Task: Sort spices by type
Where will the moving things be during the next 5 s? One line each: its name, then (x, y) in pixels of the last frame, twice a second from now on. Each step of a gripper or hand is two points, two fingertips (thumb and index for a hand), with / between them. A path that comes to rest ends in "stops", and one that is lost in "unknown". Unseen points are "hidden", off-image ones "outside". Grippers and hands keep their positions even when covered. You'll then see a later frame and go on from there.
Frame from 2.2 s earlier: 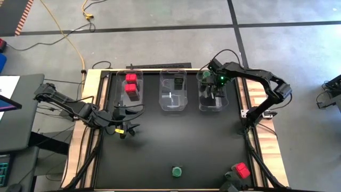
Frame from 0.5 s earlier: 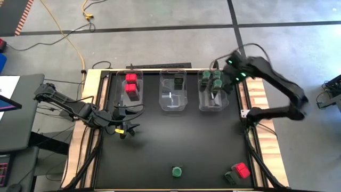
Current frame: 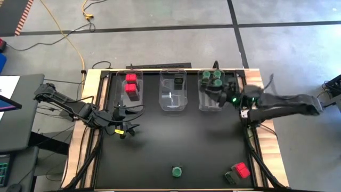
black-lidded spice tin: (131, 131) (131, 131) (131, 131) (131, 131) hidden hidden hidden hidden hidden hidden (163, 83)
robot's left gripper: (138, 114)/(139, 125) (138, 114)/(139, 125) (138, 113)/(140, 123) (137, 112)/(144, 118) (136, 120)/(146, 121) (123, 126)/(134, 124) (122, 127)/(132, 126) (125, 128)/(132, 126) (140, 128)/(144, 127) (158, 78)/(160, 80) (169, 77)/(169, 80)
robot's right gripper: (204, 91)/(206, 88) (172, 104)/(179, 95) (188, 116)/(198, 109) (207, 125)/(217, 119) (214, 122)/(222, 116) (218, 124)/(224, 116) (218, 124)/(224, 116) (218, 125)/(224, 117) (218, 125)/(224, 117) (215, 115)/(222, 109) (213, 109)/(221, 106)

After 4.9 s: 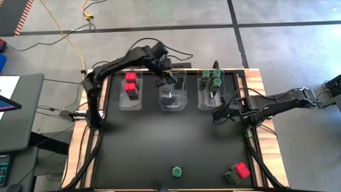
black-lidded spice tin: (161, 82) (167, 87) (166, 87) (167, 86) (168, 85) (168, 84) stops
hand on the left: outside (151, 191)/(155, 188) (151, 190)/(155, 183) (151, 190)/(155, 181) (151, 190)/(156, 179) (152, 190)/(156, 177) (151, 191)/(154, 178) (150, 191)/(153, 179) outside outside outside
robot's left gripper: (168, 76)/(168, 79) (168, 80)/(167, 83) (167, 79)/(166, 83) (167, 78)/(167, 82) (168, 76)/(168, 82) (169, 73)/(169, 79) (168, 72)/(168, 78) (166, 68)/(167, 75) (171, 81)/(173, 88) (175, 123)/(176, 130) (163, 136)/(163, 143)
robot's right gripper: (213, 110)/(221, 106) (213, 109)/(221, 106) (213, 108)/(222, 106) (213, 107)/(222, 105) (213, 108)/(222, 105) (213, 108)/(222, 106) (212, 109)/(221, 107) (212, 108)/(220, 104) (211, 114)/(218, 108) (210, 135)/(213, 126) (197, 141)/(199, 130)

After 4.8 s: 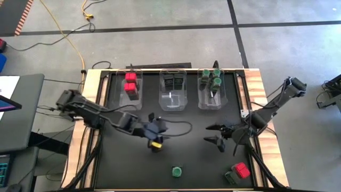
robot's left gripper: (168, 130)/(169, 137) (151, 142)/(149, 149) (138, 142)/(136, 149) stops
robot's right gripper: (204, 139)/(206, 130) (183, 143)/(183, 129) (175, 156)/(167, 145) (180, 173)/(170, 166) (183, 175)/(171, 171) (182, 175)/(171, 172) (182, 177)/(171, 174) (181, 176)/(174, 174) (181, 177)/(176, 170) (191, 144)/(189, 135) (202, 108)/(203, 101)

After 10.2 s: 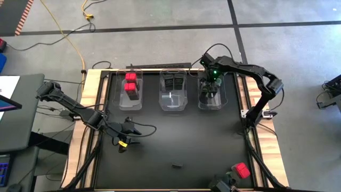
robot's right gripper: (206, 89)/(205, 81) (207, 87)/(206, 79) (209, 81)/(211, 74) (196, 70)/(200, 64) (172, 82)/(176, 76) (173, 108)/(177, 100) (199, 133)/(206, 126) (220, 151)/(229, 148) (231, 168)/(241, 166) (228, 174)/(239, 169) (229, 180)/(239, 175)

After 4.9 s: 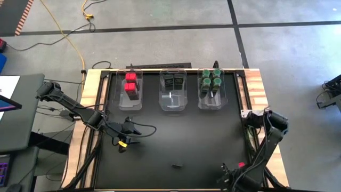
black and green spice tin: (231, 178) (231, 178) (222, 177) (207, 154) (186, 103) (174, 82) (176, 89) (178, 93) stops
robot's left gripper: (141, 136)/(140, 143) (141, 136)/(140, 143) (141, 136)/(140, 143) (141, 136)/(140, 143) (142, 132)/(141, 139) (142, 132)/(141, 139) (142, 131)/(142, 138) (142, 129)/(142, 137) stops
robot's right gripper: (229, 179)/(239, 175) (230, 183)/(239, 178) (231, 181)/(236, 179) (211, 149)/(215, 146) (184, 103)/(186, 99) (178, 81)/(178, 77) (179, 87)/(179, 83) stops

